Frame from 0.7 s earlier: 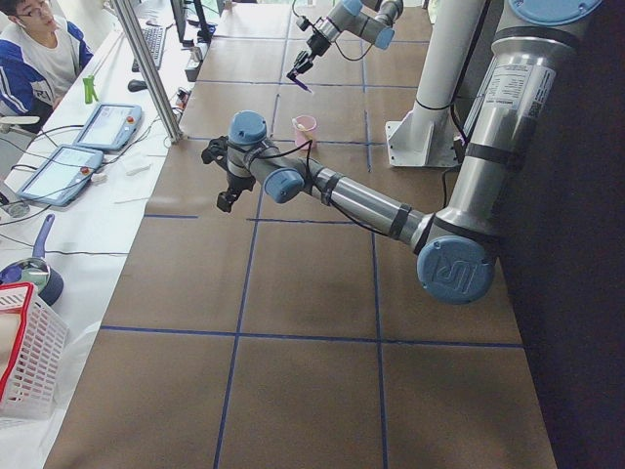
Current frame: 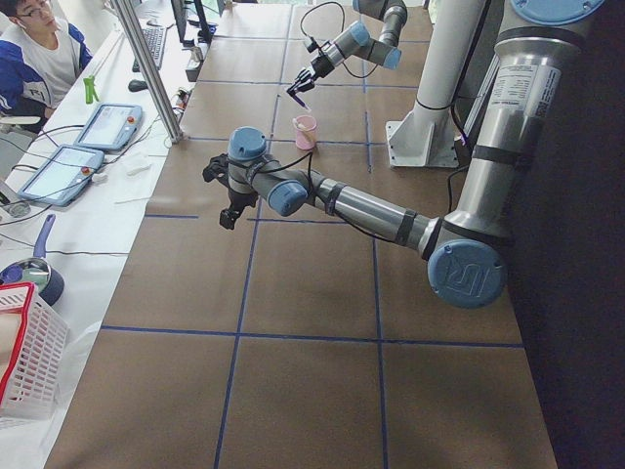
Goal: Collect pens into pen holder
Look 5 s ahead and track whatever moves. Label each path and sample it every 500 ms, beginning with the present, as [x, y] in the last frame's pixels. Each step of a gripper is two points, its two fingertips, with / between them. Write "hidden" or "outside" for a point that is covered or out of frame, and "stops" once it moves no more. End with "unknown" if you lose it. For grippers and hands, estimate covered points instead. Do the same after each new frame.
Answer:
purple pen: [300, 101] [298, 109] [297, 115] [299, 118] [301, 122] [302, 124] stops
robot's left gripper: [231, 228]/[251, 208] [233, 231]/[252, 211] [233, 232]/[252, 211] [233, 232]/[252, 212] [230, 246]/[247, 223] [226, 295]/[239, 267] [239, 342]/[248, 308] [259, 347]/[264, 310] [262, 347]/[266, 311] stops
robot's right gripper: [287, 95]/[287, 93] [284, 101]/[283, 99] [288, 112]/[287, 110] [292, 114]/[290, 108] [292, 103]/[288, 94] [287, 71]/[287, 59] [291, 36]/[290, 25] [301, 14]/[299, 6] [307, 5]/outside [314, 7]/[315, 1] [314, 7]/[315, 0]

